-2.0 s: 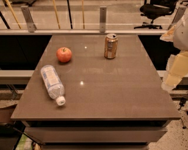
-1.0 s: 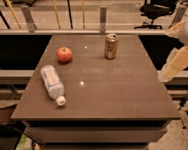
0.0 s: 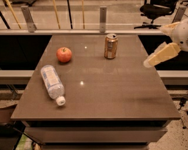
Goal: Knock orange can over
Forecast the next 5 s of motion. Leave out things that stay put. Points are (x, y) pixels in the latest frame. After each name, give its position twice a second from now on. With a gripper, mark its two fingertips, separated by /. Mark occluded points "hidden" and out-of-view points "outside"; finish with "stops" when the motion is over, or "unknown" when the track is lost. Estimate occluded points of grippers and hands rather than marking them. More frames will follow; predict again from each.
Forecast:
robot gripper: (145, 64)/(160, 28) (137, 63)/(155, 32) (128, 61)/(151, 36) (123, 58)/(146, 36) (119, 55)/(140, 34) (117, 55)/(139, 34) (116, 53)/(137, 33) (112, 53)/(132, 33) (108, 52)/(126, 33) (106, 50)/(120, 34) (104, 46)/(112, 37)

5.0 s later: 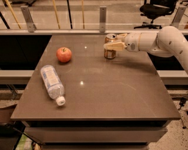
orange can: (111, 46) (110, 46) (109, 46) (110, 45) (112, 44) (115, 42) (119, 42) (120, 45) (121, 48) (122, 50) (121, 51)
robot gripper: (104, 46)/(112, 37) (104, 46)/(111, 37) (103, 46)/(110, 37) (104, 44)/(111, 36) (106, 43)/(112, 35) (108, 41)/(114, 34) (111, 41)/(116, 34) (112, 45)/(117, 38) (113, 48)/(118, 41) (113, 52)/(118, 44) (112, 54)/(116, 46)

